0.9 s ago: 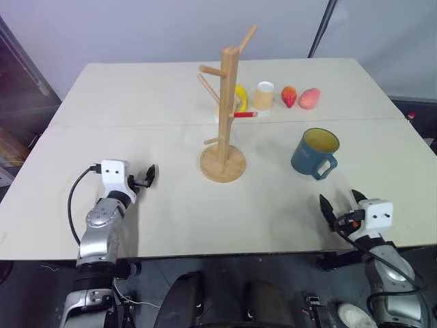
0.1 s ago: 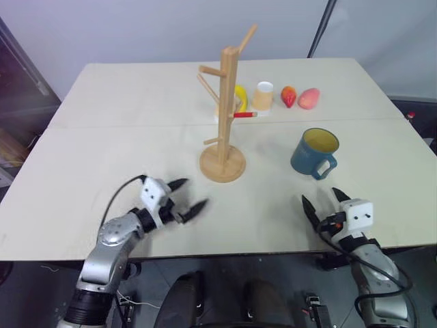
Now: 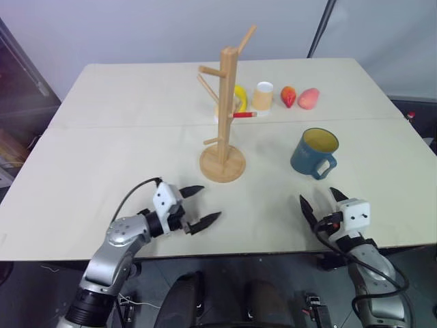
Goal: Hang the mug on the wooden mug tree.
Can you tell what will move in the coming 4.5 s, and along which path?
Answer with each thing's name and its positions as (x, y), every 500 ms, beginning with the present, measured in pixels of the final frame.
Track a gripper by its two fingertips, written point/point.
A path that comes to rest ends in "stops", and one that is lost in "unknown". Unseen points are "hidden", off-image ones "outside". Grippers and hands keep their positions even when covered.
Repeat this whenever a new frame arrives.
blue mug with yellow interior: (315, 152) (315, 152) (315, 152) (317, 151) (296, 162) (266, 145) (250, 135) (244, 134) (237, 137) (242, 141)
left gripper: (204, 187)/(222, 212) (213, 189)/(229, 216) (222, 191)/(237, 220) (222, 190)/(237, 219) (221, 189)/(237, 217) (199, 161)/(218, 186) (186, 144)/(207, 168) (186, 137)/(207, 162) (188, 131)/(210, 158) (188, 130)/(211, 156)
right gripper: (300, 195)/(330, 187) (311, 181)/(343, 179) (322, 168)/(357, 170) (327, 163)/(349, 167) (314, 163)/(323, 162) (283, 129)/(284, 122) (265, 112)/(265, 103) (257, 112)/(259, 103) (247, 117)/(256, 95) (257, 116)/(266, 81)

